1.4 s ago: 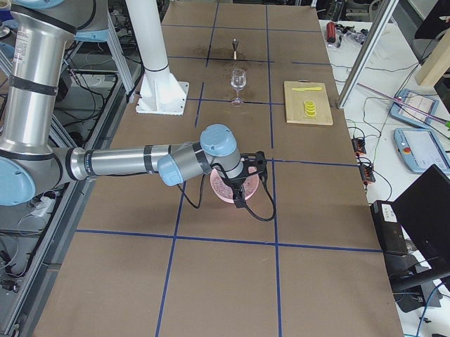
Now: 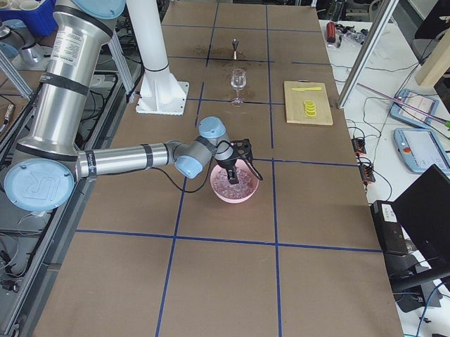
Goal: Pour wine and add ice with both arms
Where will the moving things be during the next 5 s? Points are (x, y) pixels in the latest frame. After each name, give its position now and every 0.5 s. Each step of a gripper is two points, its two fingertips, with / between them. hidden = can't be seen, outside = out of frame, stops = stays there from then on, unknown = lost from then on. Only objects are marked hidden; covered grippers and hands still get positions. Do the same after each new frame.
clear ice cube: (231, 190) (231, 190) (231, 190) (231, 190) (232, 184) (233, 177) (238, 156) (245, 121) (249, 91) (243, 76) (239, 69)
robot's right gripper: (235, 171)/(237, 183) (232, 176)/(234, 188) (231, 178)/(233, 189) (231, 180)/(233, 190) (232, 180)/(234, 188) (234, 178)/(235, 181) (237, 161)/(238, 165) (249, 125)/(250, 128) (249, 86)/(249, 90) (241, 72)/(241, 74) (239, 67)/(239, 70)

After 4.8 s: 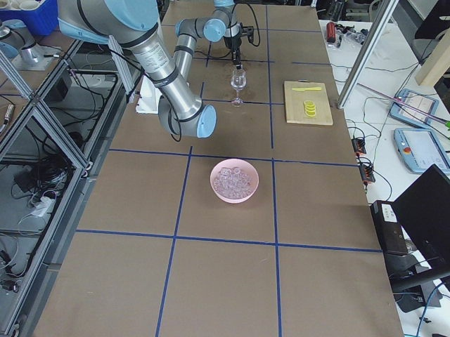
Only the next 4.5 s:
clear ice cube: (239, 68) (239, 71) (238, 75) (238, 79) (238, 83) stops
robot's right gripper: (239, 68)/(239, 70) (239, 68)/(239, 71) (240, 70)/(239, 75) (251, 68)/(251, 79) (264, 93)/(269, 105) (266, 143)/(275, 159) (243, 198)/(250, 220) (222, 217)/(224, 241) (219, 220)/(219, 245) (218, 220)/(218, 245)

